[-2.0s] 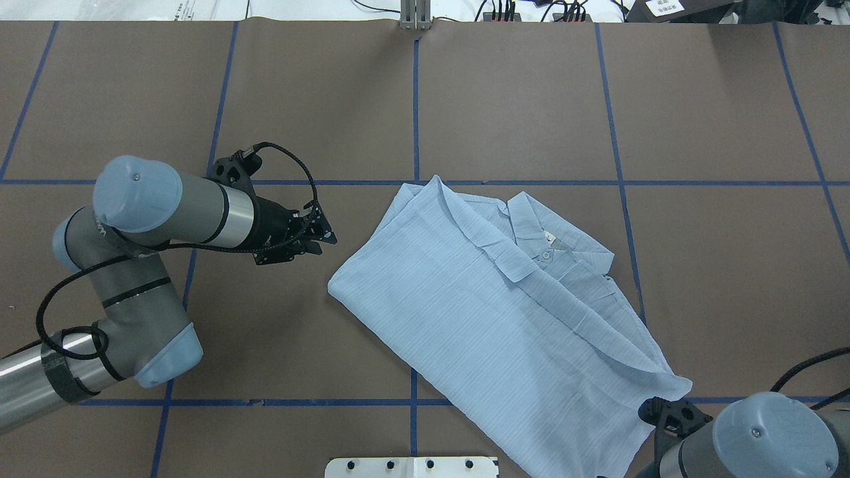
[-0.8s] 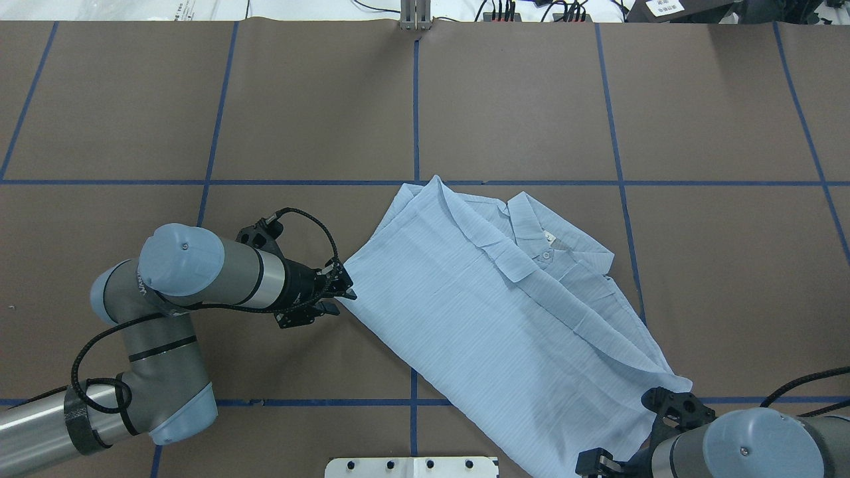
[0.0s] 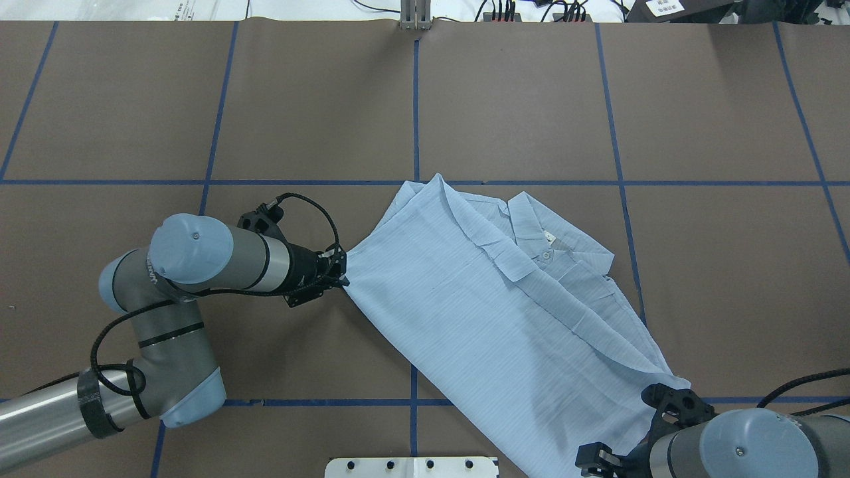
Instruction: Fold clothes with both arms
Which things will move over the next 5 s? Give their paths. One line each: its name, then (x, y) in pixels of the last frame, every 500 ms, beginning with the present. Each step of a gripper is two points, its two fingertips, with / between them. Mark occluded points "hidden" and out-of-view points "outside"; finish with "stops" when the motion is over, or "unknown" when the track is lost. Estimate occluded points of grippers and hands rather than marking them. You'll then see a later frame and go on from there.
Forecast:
light blue shirt: (515, 316) (490, 301) (456, 270) (438, 250) stops
robot's left gripper: (345, 282)/(345, 282) (334, 220)/(334, 220) (346, 145)/(346, 145) (357, 111)/(357, 111) (347, 111)/(354, 107) (282, 138)/(292, 131) (260, 154)/(271, 147) stops
robot's right gripper: (586, 471)/outside (584, 449)/(639, 477) (567, 409)/(618, 439) (555, 397)/(606, 428) (529, 364)/(576, 395) (470, 339)/(519, 366) (457, 355)/(512, 357) (466, 361)/(517, 348) (483, 362)/(533, 347) (515, 349)/(564, 333) (550, 346)/(601, 331)

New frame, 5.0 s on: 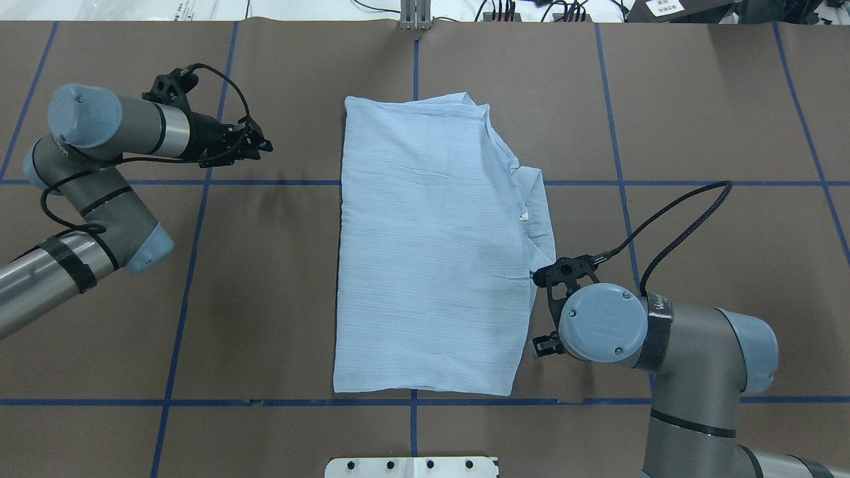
robot's left gripper: (261, 155)/(272, 147) (263, 152)/(275, 144) (264, 151)/(276, 144) (265, 151)/(276, 143) (264, 149)/(276, 141) (265, 150)/(276, 143) (265, 150)/(277, 142) (266, 150)/(277, 143) (267, 150)/(278, 142) (257, 172)/(267, 159) (266, 249)/(275, 233)
robot's right gripper: (551, 346)/(602, 331) (540, 336)/(592, 322) (493, 337)/(545, 350) (468, 342)/(505, 382) (463, 360)/(493, 406) (465, 359)/(494, 404) (468, 360)/(495, 402) (476, 373)/(485, 386) (477, 378)/(477, 378) stops

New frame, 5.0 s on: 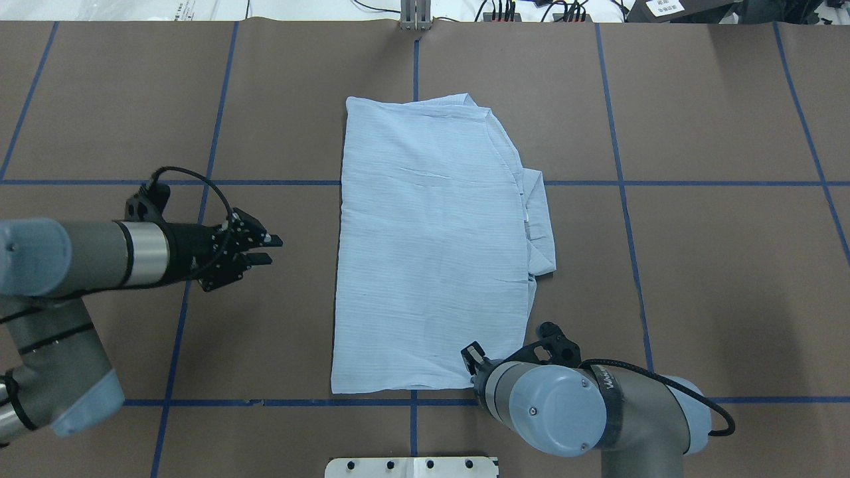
robot's left gripper: (270, 255)/(279, 239) (328, 329)/(340, 311) (343, 351)/(357, 333) (332, 377)/(351, 355) (321, 391)/(342, 367) (323, 396)/(345, 373) (324, 399)/(346, 376) (328, 409)/(348, 388) (336, 403)/(348, 391) (340, 371)/(340, 371) (345, 368)/(345, 367)

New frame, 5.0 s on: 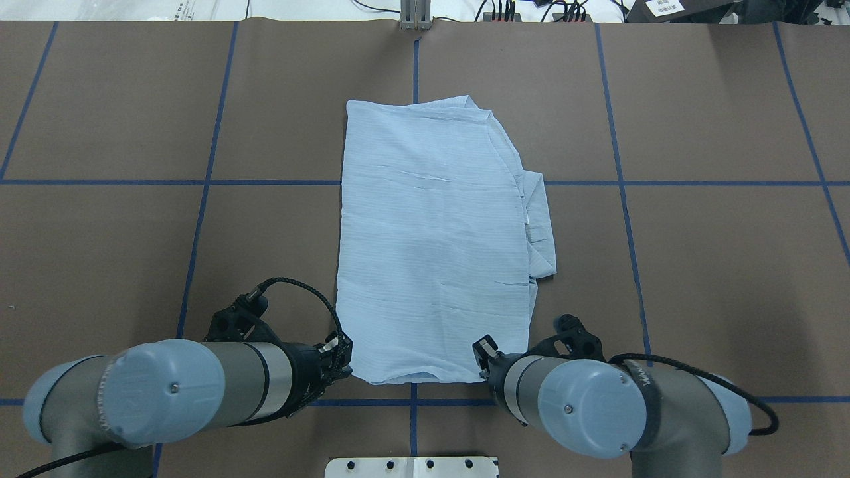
light blue shirt: (437, 242) (438, 219) (437, 197) (437, 183) (437, 177) stops
robot's left gripper: (345, 368)/(345, 368) (349, 304)/(349, 304) (353, 186)/(353, 186) (353, 132)/(353, 132) (354, 121)/(354, 121) (338, 98)/(347, 88) (277, 86)/(302, 67) (160, 90)/(191, 82) (55, 86)/(97, 89) (6, 106)/(47, 112) outside/(38, 117)
robot's right gripper: (486, 374)/(487, 374) (494, 311)/(495, 311) (484, 204)/(485, 205) (480, 135)/(481, 135) (476, 117)/(477, 118) (474, 99)/(481, 106) (513, 46)/(548, 69) (629, 57)/(674, 69) (742, 76)/(788, 83) (778, 98)/(824, 102) (776, 98)/(820, 102)

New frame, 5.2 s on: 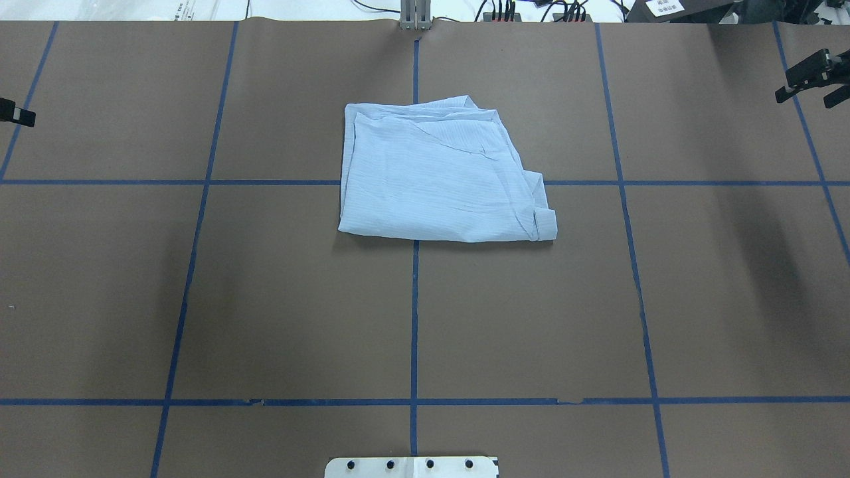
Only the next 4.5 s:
robot's left gripper: outside/(34, 121) outside/(7, 137) outside outside outside outside outside outside stops
robot's right gripper: (779, 98)/(824, 103) (788, 112)/(833, 113) (791, 117)/(837, 115) (827, 133)/outside outside outside outside outside outside outside

